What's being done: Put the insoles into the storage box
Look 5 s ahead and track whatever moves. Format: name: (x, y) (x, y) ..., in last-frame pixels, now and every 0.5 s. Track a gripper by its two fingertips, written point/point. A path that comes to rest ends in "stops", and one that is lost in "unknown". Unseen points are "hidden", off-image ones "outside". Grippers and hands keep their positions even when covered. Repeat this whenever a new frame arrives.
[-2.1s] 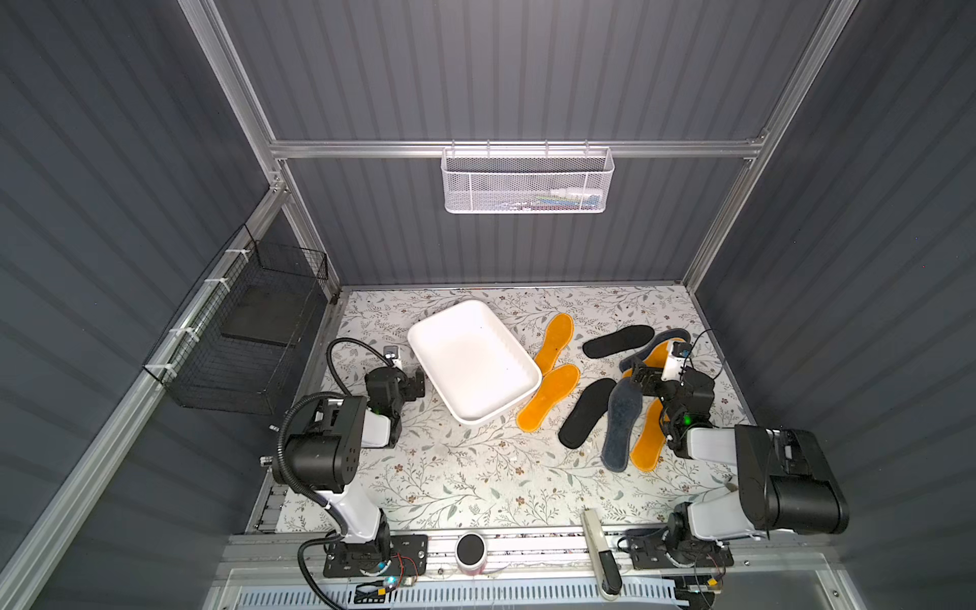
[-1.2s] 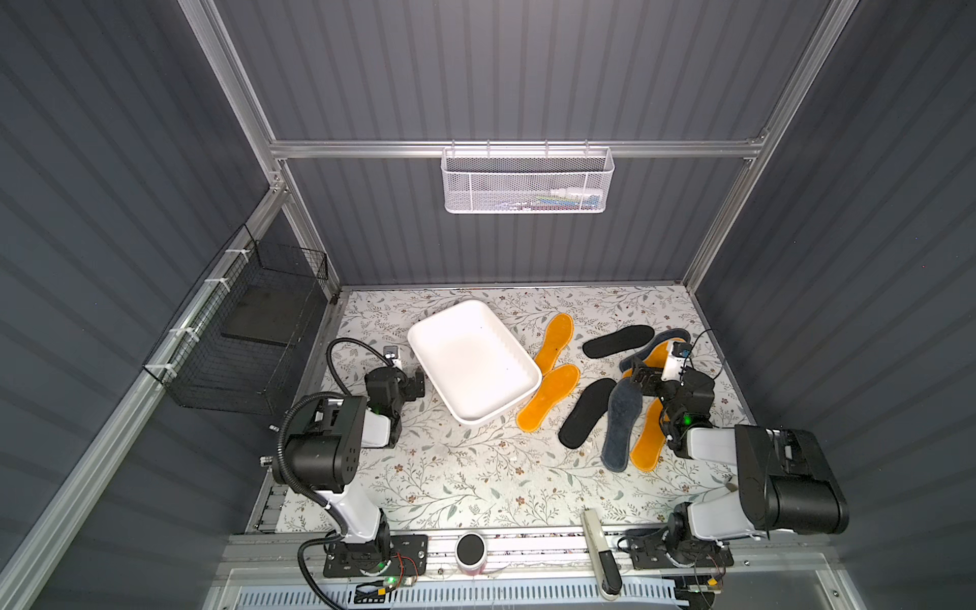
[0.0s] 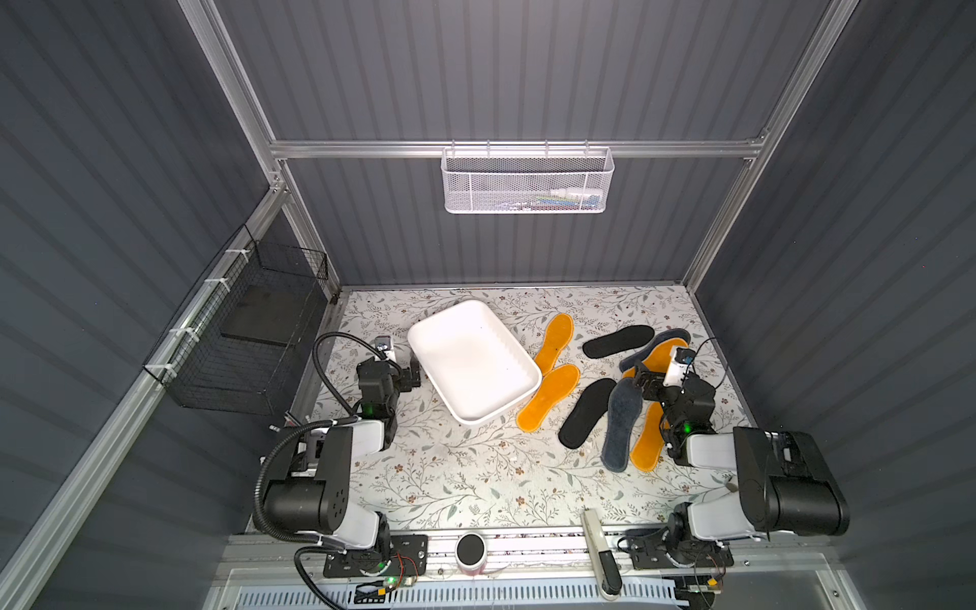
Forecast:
robot's left gripper: (376, 359)/(413, 357) (381, 343)/(419, 341) (394, 324)/(431, 324) (412, 335)/(446, 335) (420, 337)/(452, 336) (431, 334)/(462, 332) stops
robot's right gripper: (637, 362)/(672, 365) (648, 335)/(684, 342) (579, 312)/(610, 324) (555, 342)/(576, 352) (552, 350)/(571, 359) (550, 365)/(567, 374) (540, 378)/(555, 388) (551, 385)/(565, 392) (564, 375)/(580, 379) (571, 374)/(595, 382) (572, 368)/(596, 375)

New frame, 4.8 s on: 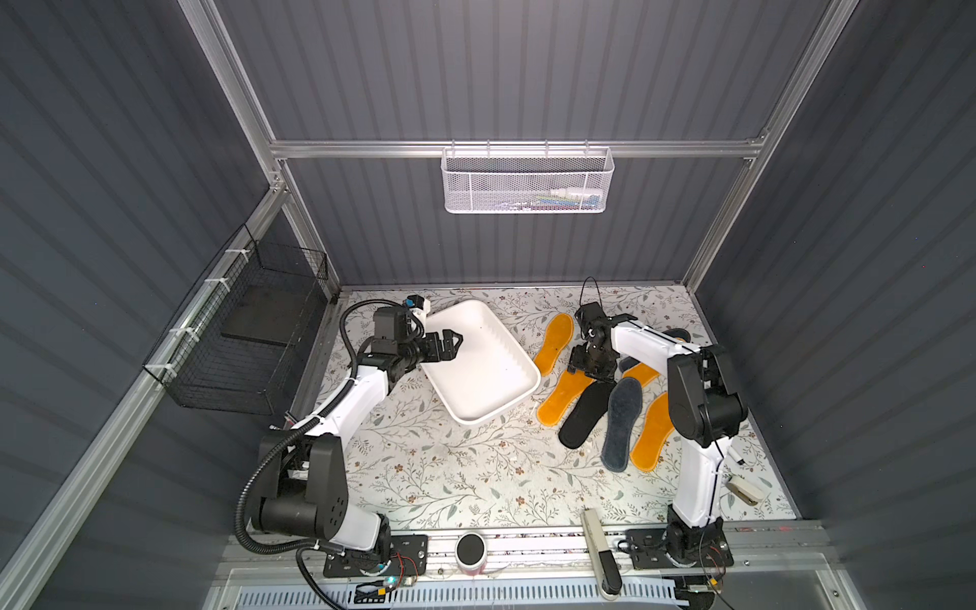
orange insole: (567, 392) (567, 391) (564, 390) (562, 390) (558, 392) (553, 388) (559, 381) (566, 367) (560, 355) (551, 347) (540, 348)
robot's left gripper: (431, 341)/(462, 339) (431, 342)/(462, 340) (431, 341)/(462, 339) (431, 342)/(462, 340) (431, 342)/(462, 340) (431, 343)/(462, 341) (437, 340)/(467, 339) (463, 337)/(489, 343) (498, 346)/(518, 360) (522, 356)/(535, 369) (526, 356)/(535, 365)
robot's right gripper: (572, 373)/(597, 380) (574, 370)/(595, 376) (572, 367)/(585, 371) (576, 369)/(580, 370) (576, 369)/(577, 369) (570, 361)/(571, 361) (578, 354)/(578, 354) (584, 338)/(585, 338) (582, 324)/(583, 324) (576, 313)/(577, 313) (557, 317)/(557, 317)

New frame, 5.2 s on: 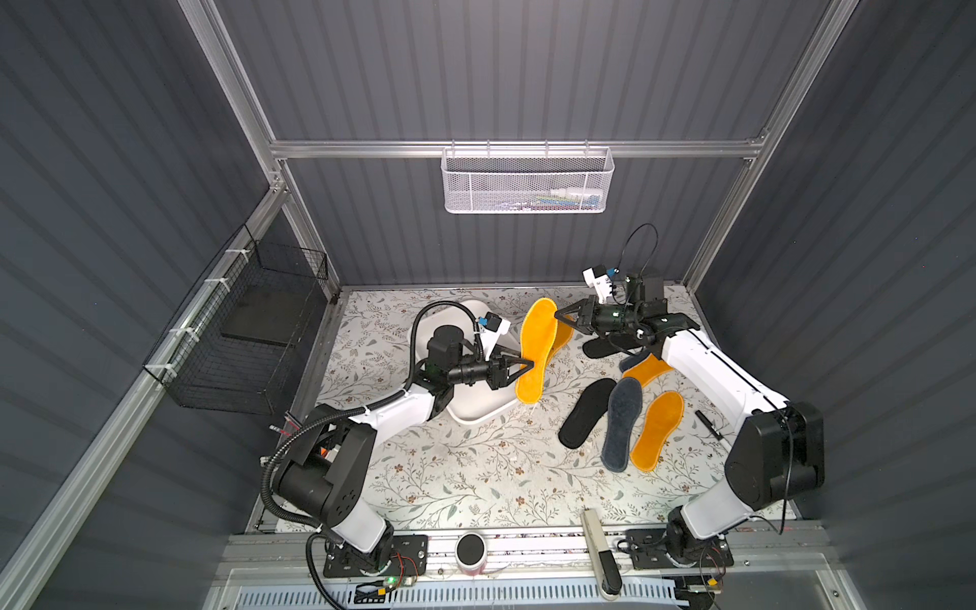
orange insole: (535, 349) (535, 348) (531, 342) (518, 332) (496, 337) (477, 346) (467, 357) (464, 365) (461, 370) stops
robot's left gripper: (527, 357)/(534, 365) (529, 359)/(531, 361) (524, 355)/(525, 355) (511, 341)/(512, 342) (505, 343)/(506, 344) (474, 343)/(475, 342) (469, 358)/(470, 358) (467, 366)/(468, 366) (460, 371)/(462, 370) (455, 377)/(461, 373) (452, 378)/(461, 374)
robot's right gripper: (555, 315)/(556, 316) (554, 313)/(554, 314) (550, 310)/(553, 312) (547, 304)/(554, 310) (553, 305)/(561, 312) (554, 314)/(562, 322) (555, 320)/(563, 328) (554, 328)/(561, 336) stops

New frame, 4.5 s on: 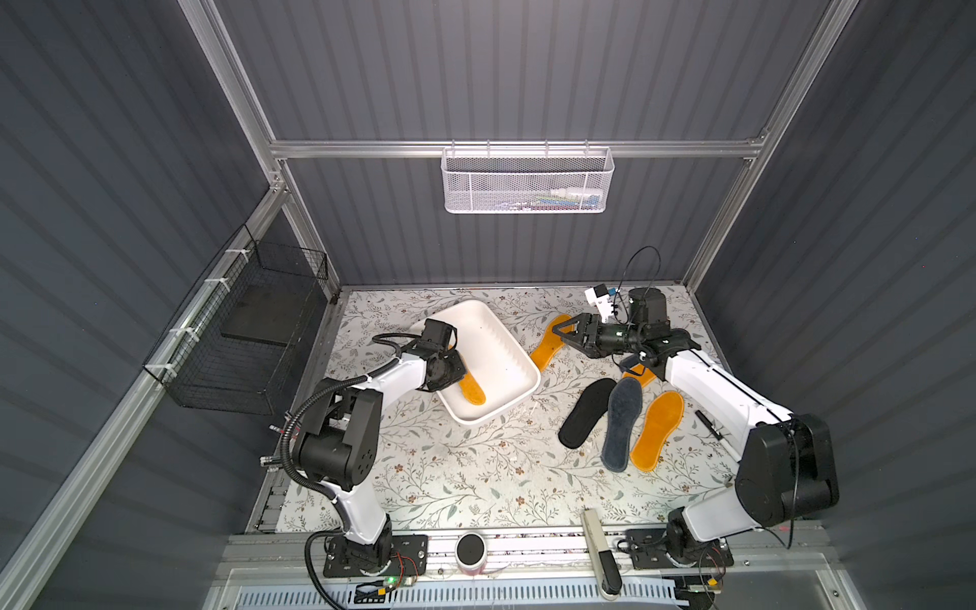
robot's left gripper: (455, 377)/(461, 373) (452, 378)/(461, 374) (475, 353)/(485, 347) (486, 350)/(502, 339) stops
robot's right gripper: (553, 330)/(560, 338) (552, 330)/(560, 338) (559, 344)/(571, 353) (556, 344)/(574, 356) (532, 333)/(547, 347) (533, 349)/(549, 362) (556, 360)/(574, 370) (559, 352)/(577, 360) (553, 358)/(567, 362) (561, 362)/(564, 363) (561, 354)/(562, 354)

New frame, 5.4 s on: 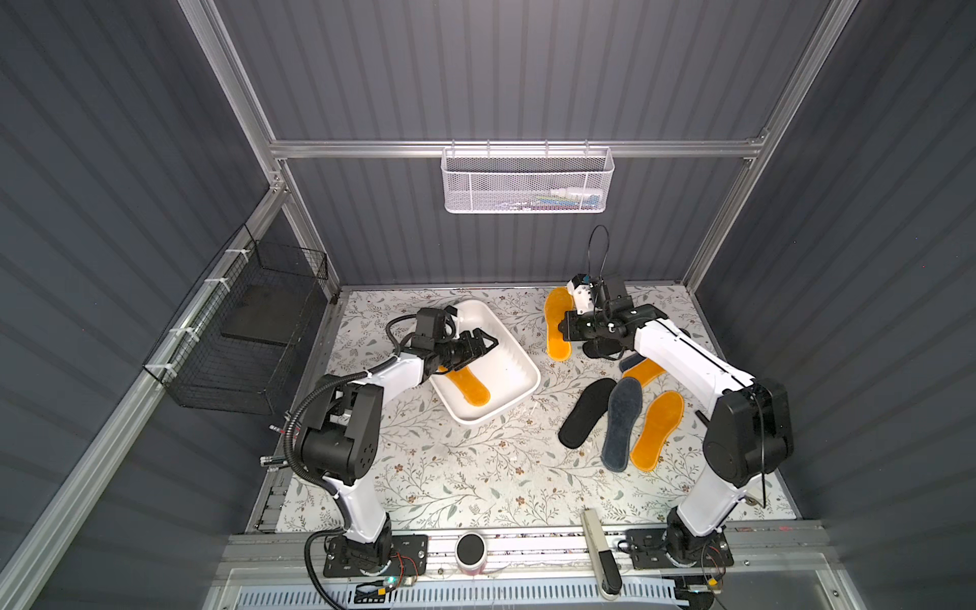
orange insole: (560, 323) (518, 340) (497, 357) (497, 358) (496, 360) (496, 361) stops
robot's left gripper: (479, 354)/(498, 343) (473, 355)/(490, 343) (460, 355)/(477, 342) (453, 352)/(470, 339) (452, 352)/(468, 338) (451, 353)/(468, 340) (451, 354)/(468, 340) (451, 355)/(468, 341) (451, 355)/(468, 341) (458, 355)/(475, 342) (511, 350)/(532, 347)
robot's right gripper: (559, 328)/(560, 328) (523, 346)/(524, 345) (499, 361)/(499, 361) (497, 364)/(498, 363) (498, 369)/(500, 368) (497, 367)/(500, 365) (495, 372)/(500, 370) (493, 370)/(501, 366) (490, 351)/(501, 346) (525, 358)/(540, 352) (576, 382)/(597, 382)

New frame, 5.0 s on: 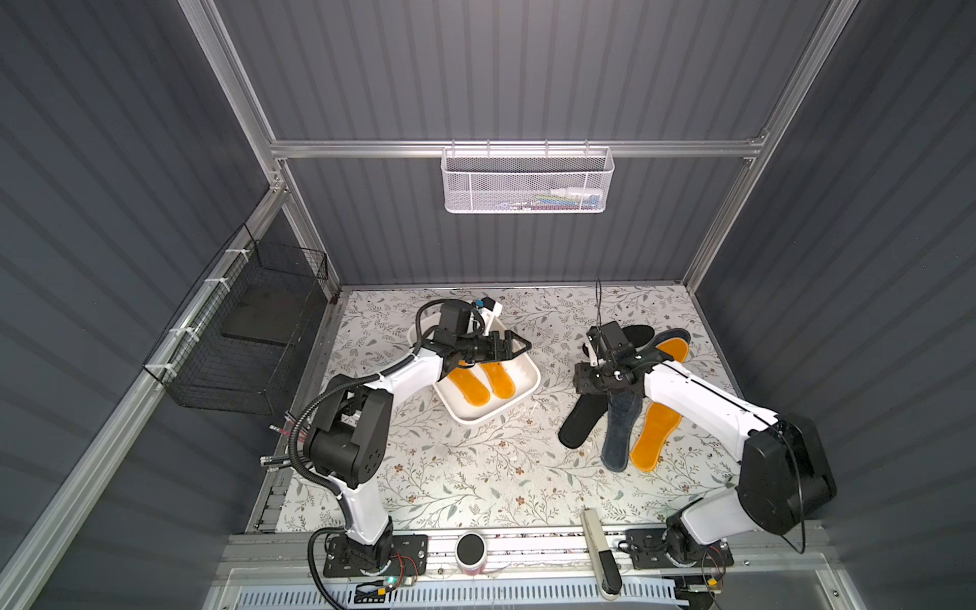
black insole: (587, 412) (587, 412) (587, 412) (587, 412) (587, 412) (587, 412) (587, 412) (587, 412) (584, 410) (577, 402) (580, 390)
robot's left gripper: (508, 348)/(529, 345) (545, 372)/(573, 379) (558, 393)/(587, 407) (556, 402)/(583, 415) (566, 411)/(585, 422) (568, 413)/(579, 420) (569, 414)/(576, 419) (573, 417)/(574, 418) (572, 415)/(572, 415) (558, 407)/(559, 407) (571, 385)/(572, 386)
robot's right gripper: (573, 381)/(594, 381) (611, 389)/(633, 395) (617, 390)/(638, 398) (618, 393)/(639, 402) (617, 394)/(637, 403) (614, 390)/(634, 399) (614, 389)/(634, 398) (614, 392)/(634, 400) (614, 392)/(633, 402) (616, 387)/(635, 396) (621, 385)/(639, 394)

